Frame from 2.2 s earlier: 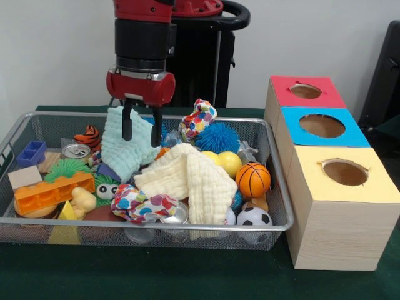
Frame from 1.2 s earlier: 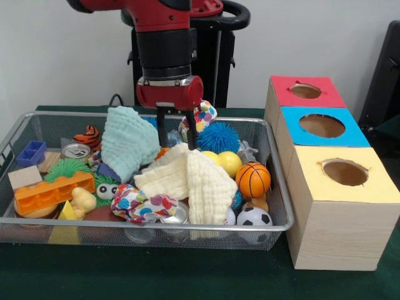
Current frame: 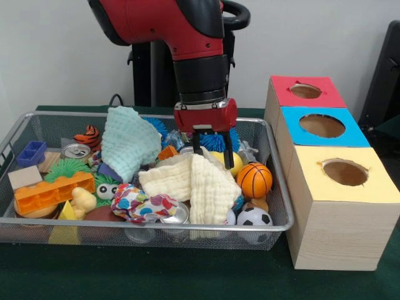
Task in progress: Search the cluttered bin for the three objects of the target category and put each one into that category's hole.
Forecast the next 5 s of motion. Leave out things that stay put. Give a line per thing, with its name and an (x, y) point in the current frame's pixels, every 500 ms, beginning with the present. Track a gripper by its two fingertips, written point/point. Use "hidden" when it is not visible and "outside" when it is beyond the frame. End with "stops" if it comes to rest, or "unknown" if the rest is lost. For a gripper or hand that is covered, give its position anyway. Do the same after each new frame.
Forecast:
gripper: (224, 167)/(202, 167) (226, 164)/(204, 163) (222, 161)/(200, 159) (215, 158)/(194, 156) (214, 158)/(193, 156) (213, 158)/(192, 156) (212, 159)/(191, 156) (210, 159)/(189, 156) (208, 160)/(187, 157) stops

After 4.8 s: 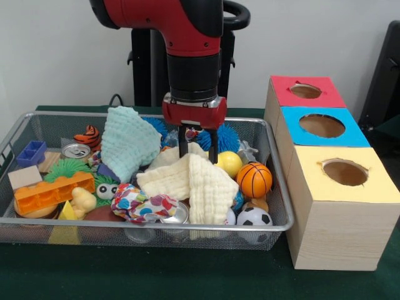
gripper: (207, 161)/(185, 159) (208, 160)/(186, 157) (202, 159)/(181, 155) (201, 159)/(180, 155) (200, 159)/(179, 155) (200, 159)/(179, 156) (196, 162)/(175, 158) (196, 162)/(175, 159) (192, 163)/(172, 159) (197, 168)/(176, 165) (197, 173)/(176, 169)

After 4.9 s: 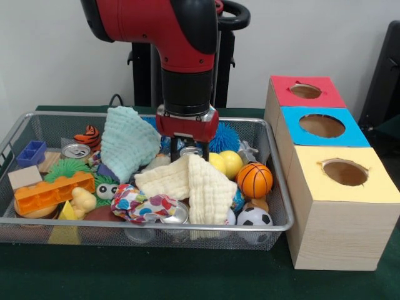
cream cloth: (192, 188) (192, 188) (192, 189) (193, 190) (193, 193) (190, 194) (190, 194) (189, 194) (186, 194) stops
polka-dot fabric bundle: (143, 205) (143, 205) (142, 205) (140, 205) (134, 205) (132, 206) (131, 206) (130, 206) (128, 206) (125, 205) (123, 205)
gripper: (198, 172)/(177, 169) (197, 173)/(176, 170) (197, 173)/(176, 170) (201, 178)/(179, 175) (206, 178)/(183, 174) (200, 178)/(177, 173) (199, 178)/(176, 173) (199, 178)/(176, 173) (193, 178)/(170, 173) (190, 180)/(167, 175) (196, 164)/(175, 160)

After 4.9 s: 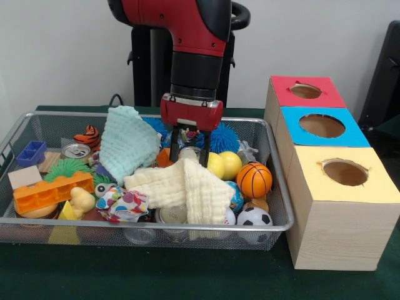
gripper: (196, 165)/(175, 161) (194, 155)/(174, 151) (187, 152)/(167, 148) (180, 157)/(160, 153) (178, 158)/(159, 154) (180, 158)/(161, 154) (184, 150)/(164, 146) (189, 128)/(168, 124) (195, 126)/(174, 122) (197, 130)/(176, 126) (193, 135)/(173, 131)

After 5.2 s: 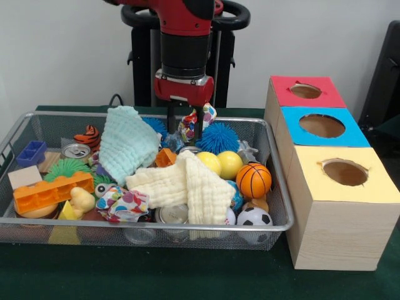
gripper: (192, 136)/(172, 132) (195, 139)/(175, 136) (198, 143)/(178, 141) (200, 147)/(179, 145) (201, 150)/(180, 149) (201, 151)/(180, 150) (206, 151)/(185, 149) (218, 150)/(196, 149) (221, 149)/(200, 148) (222, 150)/(201, 149) (223, 146)/(202, 144)

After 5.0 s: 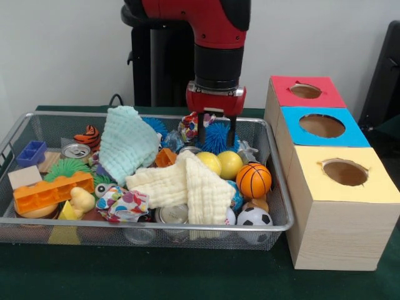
gripper: (223, 146)/(202, 144) (219, 138)/(198, 134) (194, 133)/(172, 126) (180, 132)/(158, 124) (155, 154)/(134, 147) (168, 164)/(147, 159) (190, 170)/(167, 167) (196, 177)/(174, 175) (199, 187)/(178, 186) (204, 190)/(183, 190) (204, 189)/(183, 189)

